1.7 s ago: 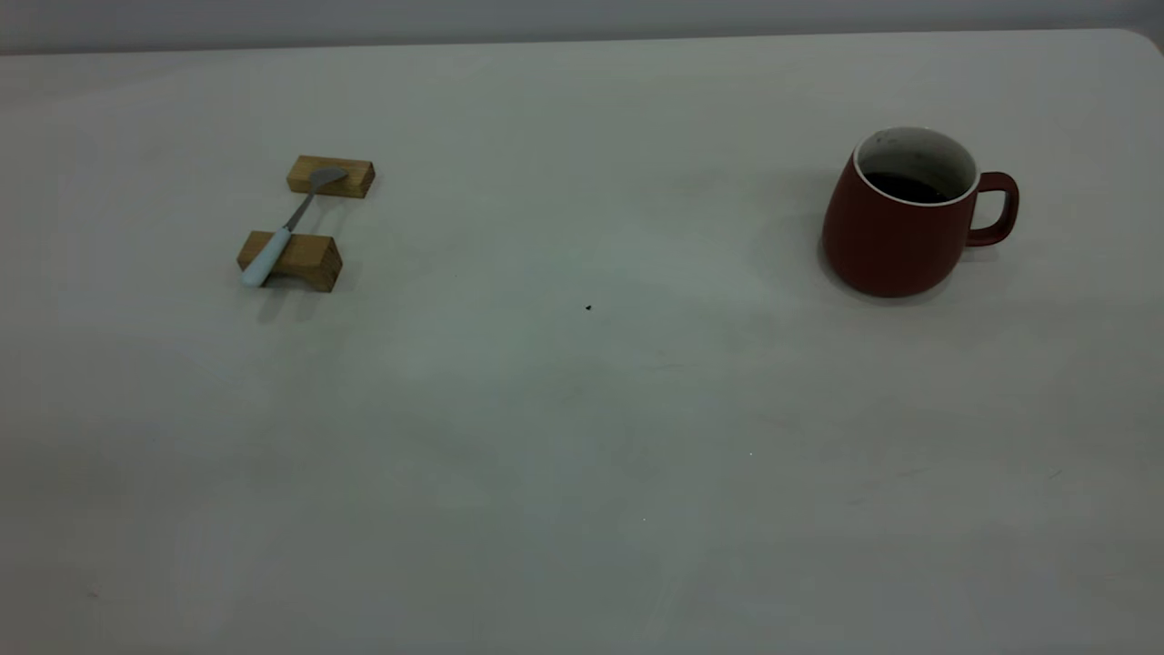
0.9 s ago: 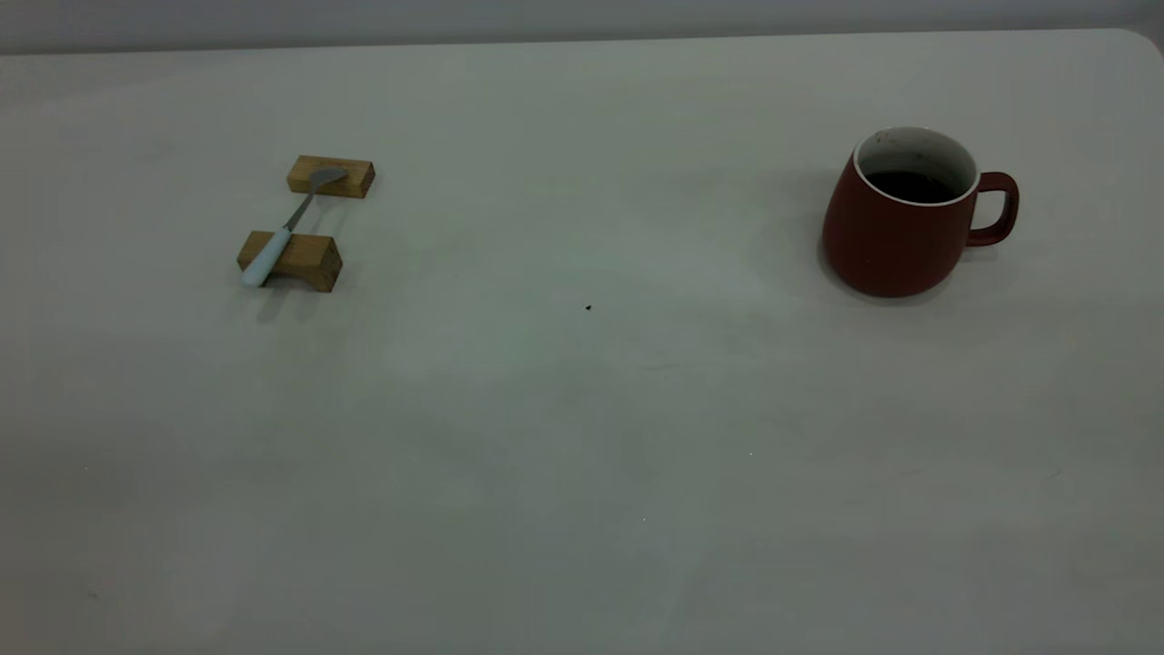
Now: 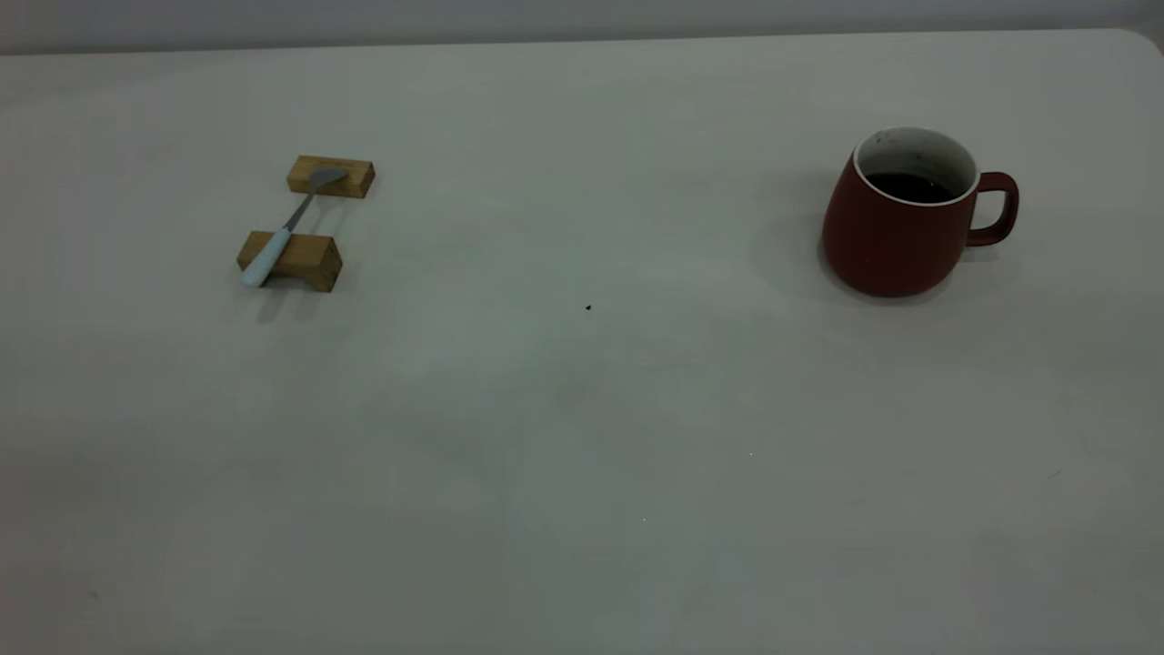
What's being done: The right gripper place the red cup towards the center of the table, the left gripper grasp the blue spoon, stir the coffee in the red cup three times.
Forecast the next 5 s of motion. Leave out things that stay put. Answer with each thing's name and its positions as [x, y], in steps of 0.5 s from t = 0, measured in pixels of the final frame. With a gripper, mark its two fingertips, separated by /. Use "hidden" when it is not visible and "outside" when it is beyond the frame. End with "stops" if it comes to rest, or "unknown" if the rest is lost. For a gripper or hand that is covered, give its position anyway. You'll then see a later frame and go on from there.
red cup: [908, 213] [908, 213] [908, 213] [908, 213] [903, 213] [843, 222] [727, 241] [656, 249] [644, 246] stops
robot's right gripper: outside outside [1079, 175]/[1124, 106] [1027, 217]/[1045, 154] [983, 243]/[989, 190] [931, 241]/[932, 226] [788, 279]/[791, 262] [718, 274]/[723, 255] [764, 261]/[789, 187] outside outside

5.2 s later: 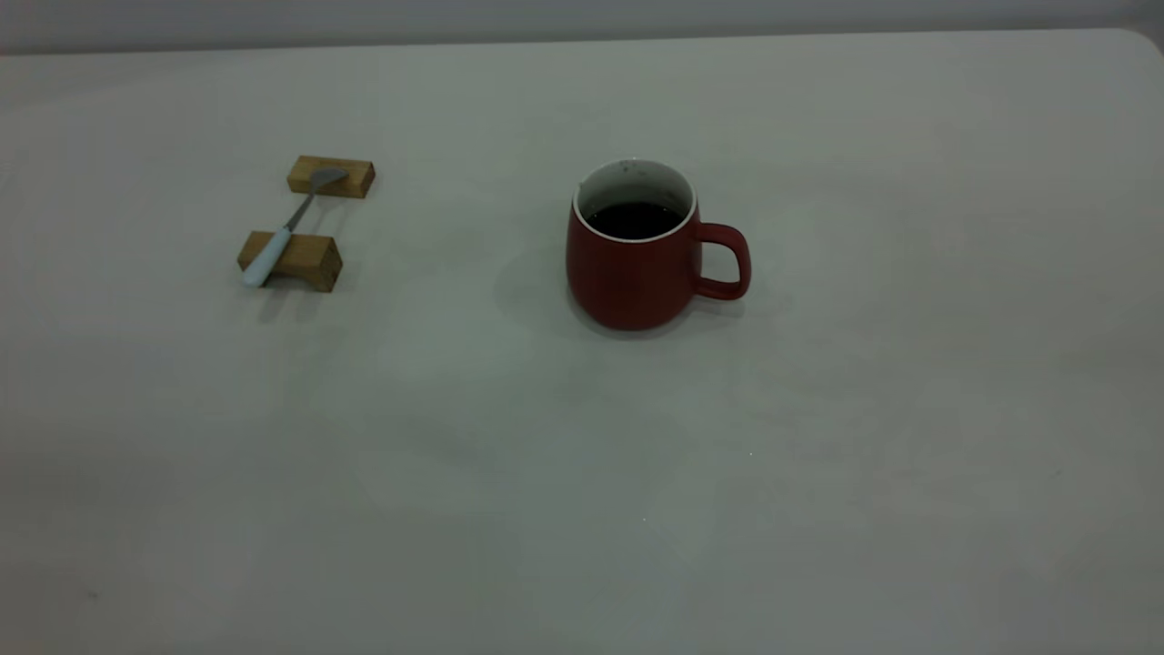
blue-handled spoon: [291, 227] [291, 227] [291, 227] [291, 227] [291, 227] [291, 227] [291, 227] [291, 227] [393, 114] [570, 72] [634, 144]
robot's left gripper: outside outside outside outside outside outside/[76, 138] [196, 242]/[283, 245] [250, 288]/[298, 290] [362, 155]/[382, 144] outside [691, 112]/[692, 95]

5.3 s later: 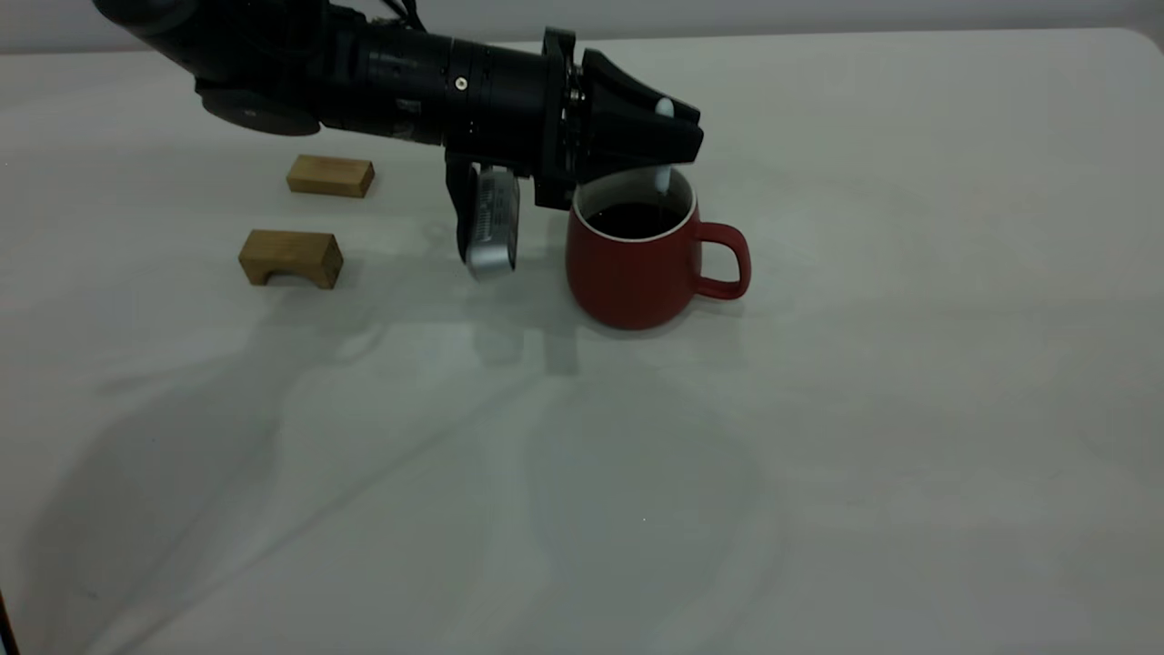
blue-handled spoon: [660, 191] [652, 185] [642, 199] [646, 196] [626, 211] [625, 248] stops
robot's left gripper: [698, 144]/[696, 130] [688, 143]/[688, 126] [650, 143]/[653, 125] [659, 169]/[664, 151] [659, 182]/[665, 154] [556, 226]/[619, 157] outside outside outside outside outside

